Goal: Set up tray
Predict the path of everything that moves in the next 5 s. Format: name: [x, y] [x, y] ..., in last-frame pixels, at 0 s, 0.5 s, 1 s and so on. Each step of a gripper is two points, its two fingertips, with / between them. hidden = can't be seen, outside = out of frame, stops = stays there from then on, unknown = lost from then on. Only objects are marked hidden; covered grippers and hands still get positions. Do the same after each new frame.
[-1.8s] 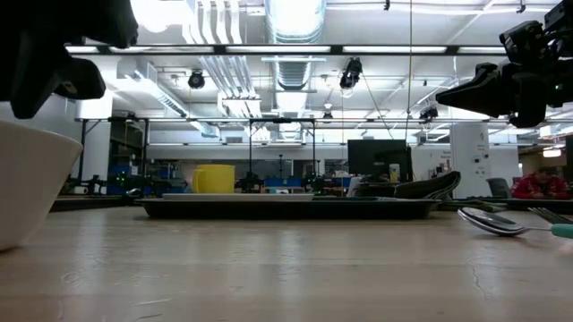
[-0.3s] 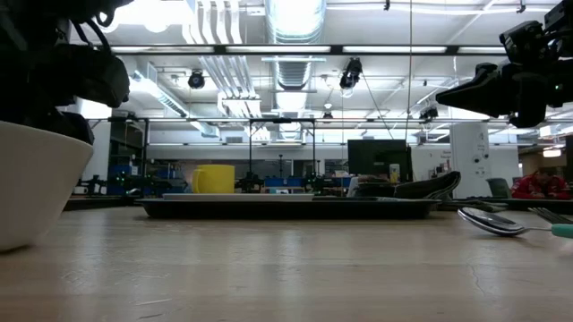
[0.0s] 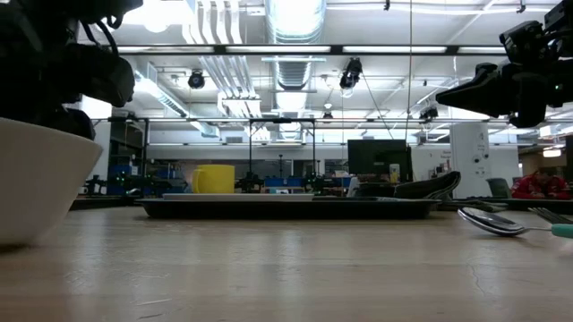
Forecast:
white bowl: [30, 181] [56, 136] [107, 100] [169, 93] [209, 130] [235, 148] [235, 158] [235, 168] [235, 178] stops
robot's left gripper: [21, 162]/[21, 161] [71, 141]/[71, 141] [131, 124]/[131, 124] [169, 112]/[169, 112] [187, 134]/[187, 134] [204, 145]/[204, 145] [207, 152]/[207, 152] [207, 159]/[207, 159] [205, 169]/[205, 169] stops

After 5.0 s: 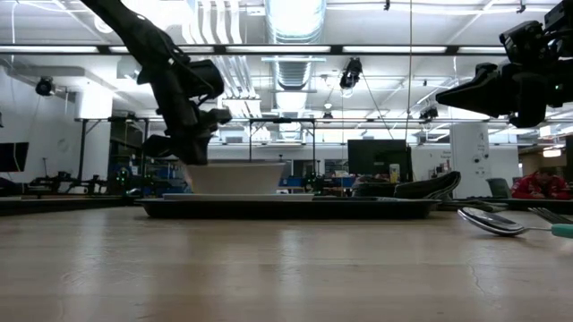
robot's left gripper: [204, 172]/[205, 171] [208, 171]/[208, 171] [207, 171]/[209, 171] [203, 172]/[209, 170] [207, 134]/[212, 130] [205, 109]/[210, 105] [224, 85]/[228, 79] [226, 3]/outside outside outside outside

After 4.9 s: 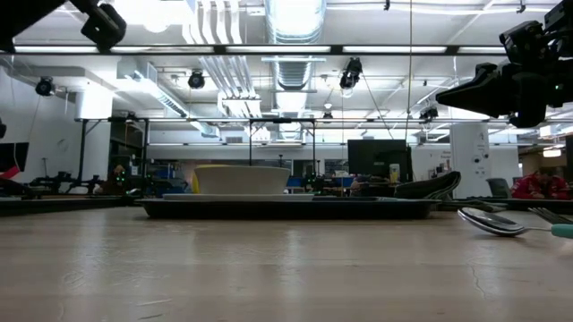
robot's left gripper: outside outside [137, 22]/[129, 11] [138, 58]/[131, 49] [134, 92]/[127, 84] [133, 97]/[126, 89] stops
robot's right gripper: [437, 101]/[436, 100] [437, 101]/[436, 100] [437, 101]/[436, 100] [437, 101]/[436, 100] [437, 101]/[435, 100] [436, 103]/[435, 101] [434, 83]/[434, 82] [442, 39]/[442, 40] [442, 41]/[441, 45] [446, 34]/[444, 41] [451, 58]/[450, 65]

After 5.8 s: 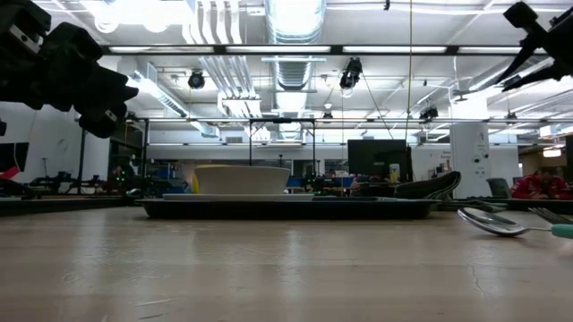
folded grey cloth napkin: [412, 190] [412, 190] [412, 190] [412, 190] [412, 190] [412, 190] [413, 191] [414, 191] [414, 193] [412, 192] [396, 171]
robot's right gripper: [496, 85]/[501, 90] [489, 98]/[500, 107] [470, 117]/[493, 136] [455, 137]/[479, 152] [438, 163]/[463, 176] [428, 178]/[452, 190] [444, 184]/[464, 192] [445, 181]/[461, 188] [443, 191]/[460, 198] [438, 187]/[441, 188] [401, 149]/[402, 149]

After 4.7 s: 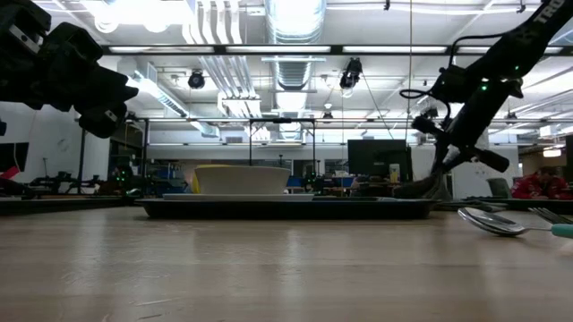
folded grey cloth napkin: [410, 190] [383, 155] [355, 156] [327, 157] [342, 174] [353, 176] [365, 178] [376, 186] [380, 191] stops
robot's right gripper: [431, 178]/[431, 178] [384, 117]/[384, 117] [344, 107]/[344, 107] [331, 114]/[331, 114] [357, 140]/[357, 140] [366, 139]/[367, 140] [363, 128]/[376, 152] [382, 148]/[405, 180] [369, 130]/[382, 149] [357, 163]/[355, 172] [363, 199]/[358, 202]

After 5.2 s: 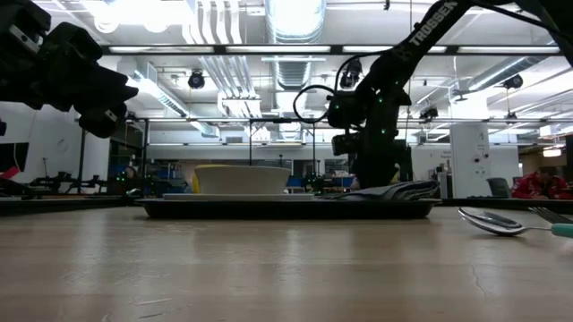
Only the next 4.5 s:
robot's right gripper: [369, 206]/[364, 207] [373, 210]/[374, 208] [378, 210]/[381, 206] [365, 179]/[371, 178] [382, 157]/[400, 160] [418, 142]/[440, 143] [508, 135]/[544, 136] outside outside outside

